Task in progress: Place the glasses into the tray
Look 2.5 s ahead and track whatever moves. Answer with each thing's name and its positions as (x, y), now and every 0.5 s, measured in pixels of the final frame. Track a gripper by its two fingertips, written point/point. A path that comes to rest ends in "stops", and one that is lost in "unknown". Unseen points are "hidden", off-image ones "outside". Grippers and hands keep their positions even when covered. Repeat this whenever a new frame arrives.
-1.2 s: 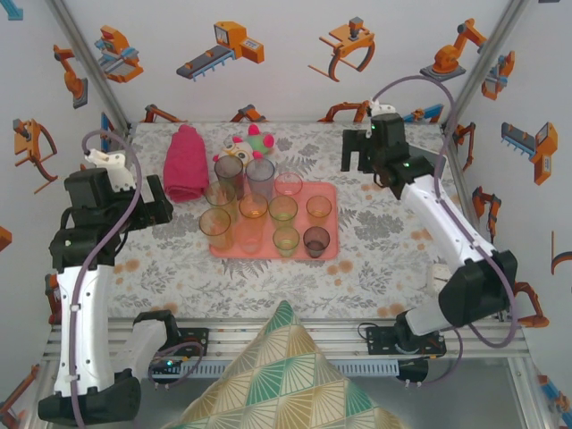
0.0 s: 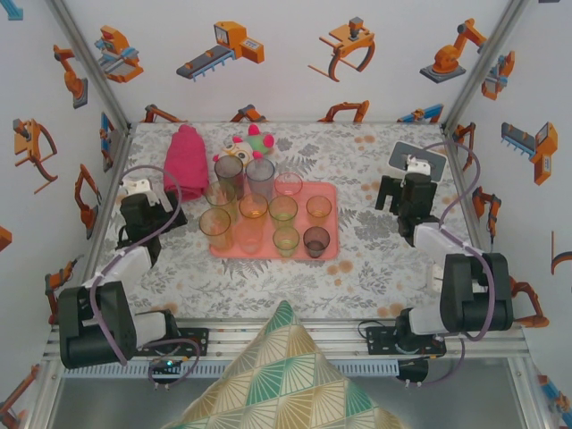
robot's right gripper: (389, 186)/(420, 192) (390, 181)/(421, 186) (391, 192)/(423, 196) (388, 206)/(418, 210) stops

